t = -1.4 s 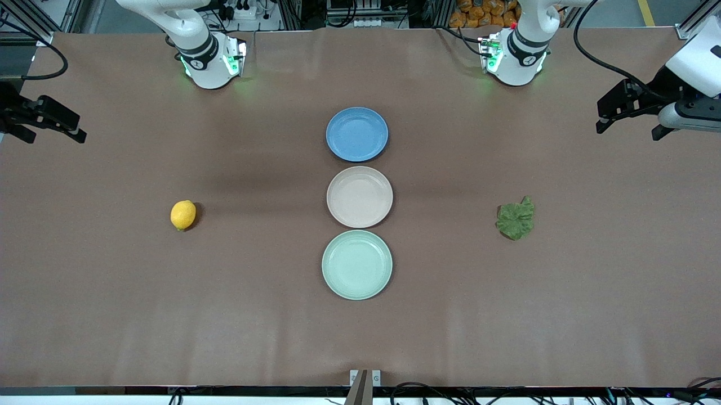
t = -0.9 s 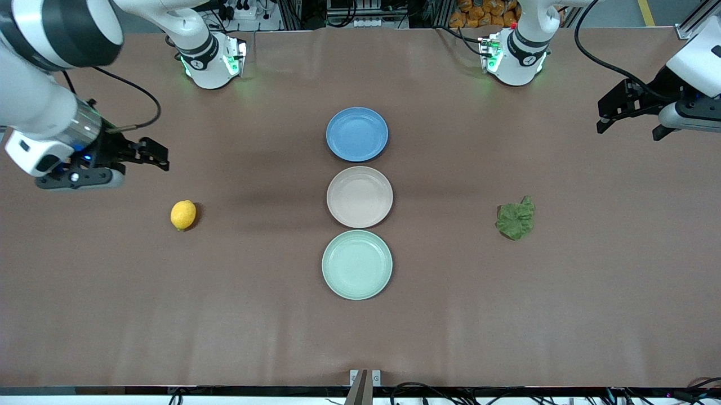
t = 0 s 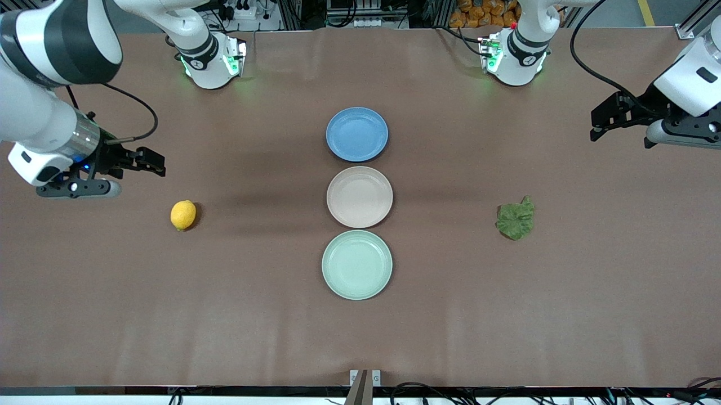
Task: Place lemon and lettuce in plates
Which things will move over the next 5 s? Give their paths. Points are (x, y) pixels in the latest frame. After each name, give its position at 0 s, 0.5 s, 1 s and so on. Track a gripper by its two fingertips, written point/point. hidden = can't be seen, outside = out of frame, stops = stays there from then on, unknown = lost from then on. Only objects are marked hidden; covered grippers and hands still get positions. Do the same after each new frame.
yellow lemon: (184, 215) (184, 215) (184, 215) (184, 215) (182, 215) (198, 216) (235, 215) (277, 211) (341, 188) (352, 193) (353, 195)
green lettuce leaf: (515, 218) (515, 218) (515, 218) (515, 218) (515, 218) (515, 218) (515, 218) (515, 218) (515, 218) (514, 221) (514, 235)
robot's left gripper: (593, 138)/(643, 144) (592, 139)/(641, 145) (582, 146)/(629, 152) (568, 164)/(611, 169) (552, 182)/(592, 187) (536, 197)/(572, 202) (522, 208)/(556, 213) (509, 212)/(540, 219) (499, 210)/(528, 217) (499, 214)/(523, 219) (510, 225)/(513, 226)
robot's right gripper: (124, 175)/(163, 173) (142, 198)/(177, 198) (157, 210)/(188, 211) (164, 218)/(193, 220) (166, 217)/(194, 219) (174, 217)/(194, 220) (206, 217)/(226, 224) (267, 208)/(285, 220) (332, 183)/(348, 197) (344, 186)/(359, 200) (339, 187)/(360, 205)

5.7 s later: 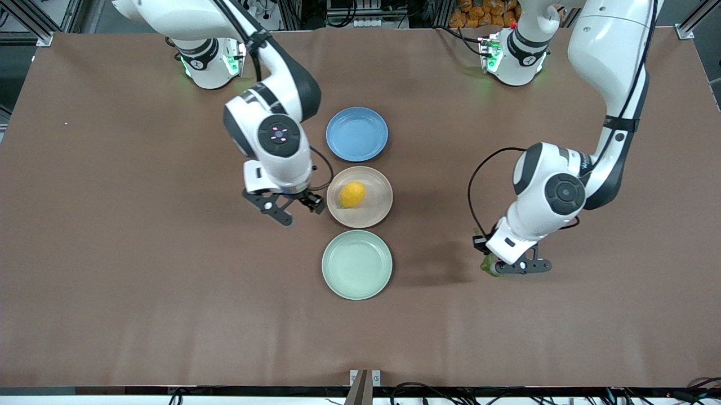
green lettuce leaf: (493, 258) (426, 246) (379, 247) (357, 251) (348, 254) stops
robot's left gripper: (485, 252)/(486, 252) (414, 236)/(415, 235) (368, 243)/(368, 243) (350, 248)/(352, 248) (341, 254)/(364, 250) (379, 260)/(409, 251) (452, 249)/(486, 245) (502, 231)/(538, 226) (539, 189)/(575, 186) (575, 178)/(616, 176) (605, 151)/(654, 152)
robot's right gripper: (284, 189)/(312, 208) (195, 189)/(228, 208) (122, 193)/(159, 208) (93, 189)/(131, 205) (95, 189)/(130, 205) (87, 185)/(122, 201) (60, 171)/(100, 181) (44, 158)/(88, 162) (39, 146)/(84, 149) (44, 144)/(89, 145) (47, 143)/(92, 144)

